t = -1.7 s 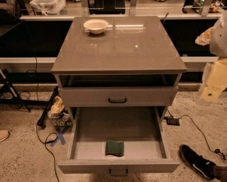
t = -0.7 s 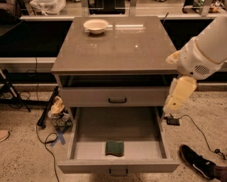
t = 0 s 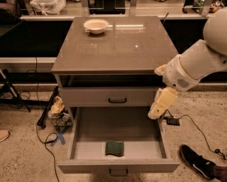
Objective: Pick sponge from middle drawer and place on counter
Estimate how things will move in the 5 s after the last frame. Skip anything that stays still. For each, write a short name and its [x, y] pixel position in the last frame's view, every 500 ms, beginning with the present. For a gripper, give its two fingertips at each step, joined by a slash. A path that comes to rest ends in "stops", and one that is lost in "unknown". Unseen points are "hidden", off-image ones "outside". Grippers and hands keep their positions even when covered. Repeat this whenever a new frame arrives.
robot gripper with yellow fingers: [155, 71]/[152, 117] [157, 87]/[154, 129] [158, 102]/[156, 140] [154, 110]/[151, 145] [149, 113]/[148, 148] [143, 116]/[143, 150] [133, 118]/[133, 151] [125, 119]/[126, 152] [122, 119]/[123, 152] [118, 119]/[120, 152] [117, 125]/[118, 153]

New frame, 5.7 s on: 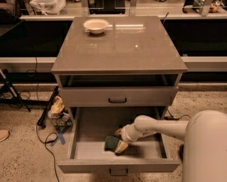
green and yellow sponge: [113, 144] [114, 139] [119, 136] [128, 133] [136, 130] [137, 125] [144, 114] [149, 101] [149, 92] [144, 66] [135, 48]
robot gripper with yellow fingers: [115, 134]/[117, 152] [116, 134]/[116, 147] [121, 132]/[121, 143] [129, 128]/[129, 141] [138, 125]/[137, 138] [139, 121]/[137, 133] [145, 110]/[143, 122] [150, 95]/[148, 107] [149, 87]/[148, 98] [145, 61]/[142, 73] [139, 43]/[134, 56]

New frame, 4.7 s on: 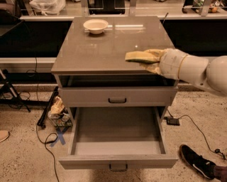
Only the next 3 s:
green and yellow sponge: [142, 58] [132, 44] [123, 33] [114, 29] [109, 33] [109, 54] [114, 103]
robot gripper with yellow fingers: [144, 52]/[140, 64] [136, 38]/[131, 52] [128, 28]/[122, 41] [119, 25]/[114, 38] [115, 20]/[110, 40] [114, 14]/[109, 46] [117, 8]/[109, 53]

